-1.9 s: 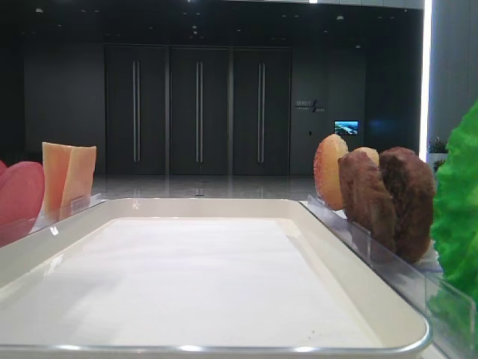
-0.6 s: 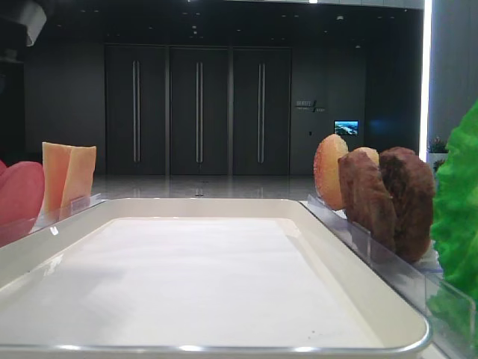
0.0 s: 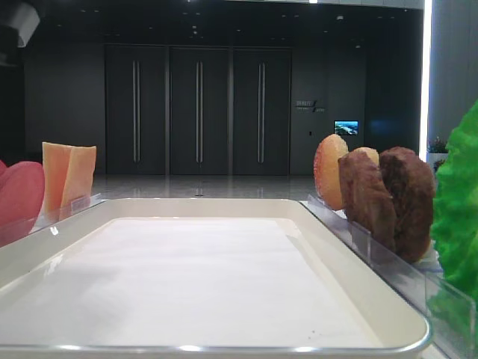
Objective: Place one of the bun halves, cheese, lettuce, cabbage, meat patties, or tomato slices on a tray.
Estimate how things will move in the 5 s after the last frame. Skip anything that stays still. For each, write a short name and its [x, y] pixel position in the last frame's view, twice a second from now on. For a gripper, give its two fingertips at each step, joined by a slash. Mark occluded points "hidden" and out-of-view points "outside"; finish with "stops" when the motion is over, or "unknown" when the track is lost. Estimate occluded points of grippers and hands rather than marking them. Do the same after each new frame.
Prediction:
toasted bun half: hidden hidden hidden [10, 95] [30, 109] [94, 121] [167, 147] [182, 190] [192, 229] [179, 242] [172, 250]
robot's left gripper: outside outside outside outside outside [77, 120]/[94, 106] [160, 140]/[172, 121] [176, 187]/[188, 170] [178, 218]/[190, 202] [162, 238]/[194, 197] [140, 247]/[179, 207]

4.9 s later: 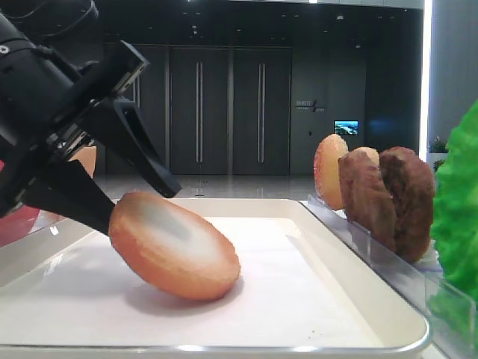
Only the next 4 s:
toasted bun half: [173, 247] [165, 270] [161, 280] stops
robot's left gripper: [146, 246]/[184, 205] [107, 256]/[154, 218] [93, 184]/[139, 153] outside/[23, 88] outside outside outside stops

